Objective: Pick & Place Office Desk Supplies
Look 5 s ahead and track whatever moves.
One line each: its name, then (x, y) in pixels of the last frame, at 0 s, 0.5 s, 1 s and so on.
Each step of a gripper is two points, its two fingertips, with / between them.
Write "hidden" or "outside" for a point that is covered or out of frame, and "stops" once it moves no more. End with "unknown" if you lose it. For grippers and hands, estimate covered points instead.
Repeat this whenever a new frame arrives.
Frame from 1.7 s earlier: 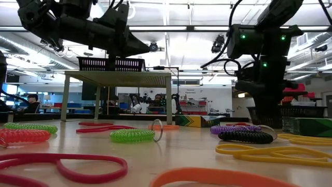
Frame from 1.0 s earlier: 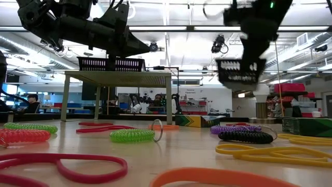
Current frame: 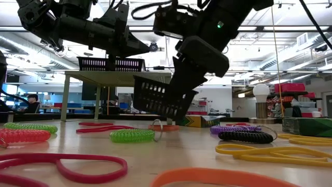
black slotted basket: (164, 99) (161, 103) (159, 108) (157, 111) (157, 111) (157, 111) (157, 111) (159, 107) (167, 71) (177, 31) (172, 48)
robot's left gripper: (149, 50)/(150, 49) (149, 49)/(150, 49) (150, 46)/(151, 45) (174, 4)/(174, 2) (180, 53)/(183, 48) (169, 92)/(176, 92) (165, 95)/(170, 96) (160, 109)/(161, 110) (167, 46)/(167, 46) (181, 18)/(182, 18) (171, 48)/(171, 48)
robot's right gripper: (164, 103)/(164, 103) (165, 78)/(166, 77) (212, 54)/(212, 54) (225, 52)/(225, 52) (227, 57)/(227, 57) stops

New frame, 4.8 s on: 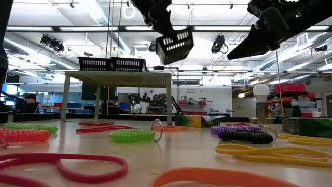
black slotted basket: (175, 46) (169, 52) (163, 58) (158, 63) stops
robot's left gripper: (176, 40)/(176, 40) (165, 53)/(165, 53) (162, 58)/(163, 58) (159, 61)/(159, 61) (157, 59)/(158, 60) (156, 58)/(157, 60) (158, 49)/(160, 49) (151, 62)/(151, 62) (148, 64)/(148, 64) (147, 59)/(148, 59) (152, 61)/(153, 60)

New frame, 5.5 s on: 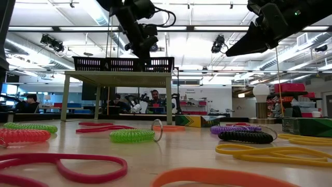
red rubber band: (106, 129) (106, 129) (106, 129) (106, 129) (106, 129) (106, 129) (106, 129) (106, 129) (106, 129) (106, 129) (111, 113)
robot's left gripper: (150, 64)/(150, 64) (149, 67)/(149, 67) (147, 67)/(147, 67) (157, 51)/(158, 51) (155, 45)/(155, 45) (157, 60)/(157, 60) (162, 68)/(162, 68) (130, 100)/(132, 100) (117, 115)/(121, 115) (116, 133)/(118, 135) (114, 117)/(114, 117)

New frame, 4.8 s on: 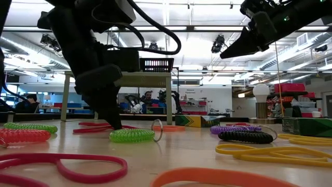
red rubber band: (105, 129) (120, 88) (117, 44) (143, 31) (158, 49) (158, 60) (157, 65) stops
robot's left gripper: (114, 133)/(114, 133) (129, 59)/(129, 59) (129, 17)/(129, 17) (143, 9)/(143, 9) (158, 33)/(158, 33) (160, 53)/(160, 52) (152, 55)/(156, 54) (155, 35)/(157, 34) (145, 49)/(145, 48) (135, 63)/(135, 62) (132, 65)/(132, 65)
robot's right gripper: (220, 56)/(220, 56) (219, 55)/(219, 56) (219, 56)/(219, 56) (218, 56)/(218, 56) (218, 55)/(218, 55) (218, 55)/(218, 55) (218, 55)/(218, 55) (218, 55)/(218, 55) (217, 53)/(217, 53) (215, 51)/(215, 51) (215, 50)/(218, 53)

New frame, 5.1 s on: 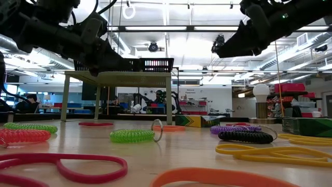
yellow and green Crayola crayon box: (199, 121) (199, 121) (197, 121) (196, 121) (188, 114) (174, 103) (178, 101) (174, 102) (173, 102) stops
robot's left gripper: (132, 67)/(132, 66) (132, 71)/(132, 70) (132, 70)/(132, 70) (132, 70)/(132, 70) (132, 70)/(132, 70) (130, 70)/(130, 70) (130, 70)/(130, 70) (130, 70)/(130, 70) (130, 70)/(130, 70) (136, 62)/(136, 62) (152, 56)/(153, 51)
robot's right gripper: (216, 53)/(218, 56) (223, 93)/(222, 87) (219, 122)/(213, 110) (213, 119)/(212, 116) (204, 102)/(204, 101) (188, 83)/(188, 83) (192, 80)/(193, 80) (187, 82)/(187, 82) (177, 77)/(178, 79) (196, 67)/(196, 67) (206, 89)/(206, 91)

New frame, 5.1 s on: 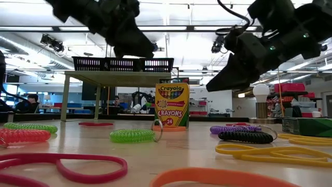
yellow and green Crayola crayon box: (172, 104) (172, 104) (172, 104) (172, 104) (154, 84) (123, 52) (106, 37) (99, 34) (100, 44) (101, 55) (101, 59)
robot's left gripper: (154, 55)/(155, 48) (166, 56)/(168, 45) (177, 72)/(177, 65) (180, 89)/(178, 86) (177, 95)/(176, 94) (141, 55)/(138, 53) (96, 20)/(94, 17) (101, 28)/(100, 27) (106, 44)/(105, 43) (105, 54)/(104, 53) (104, 58)/(103, 57)

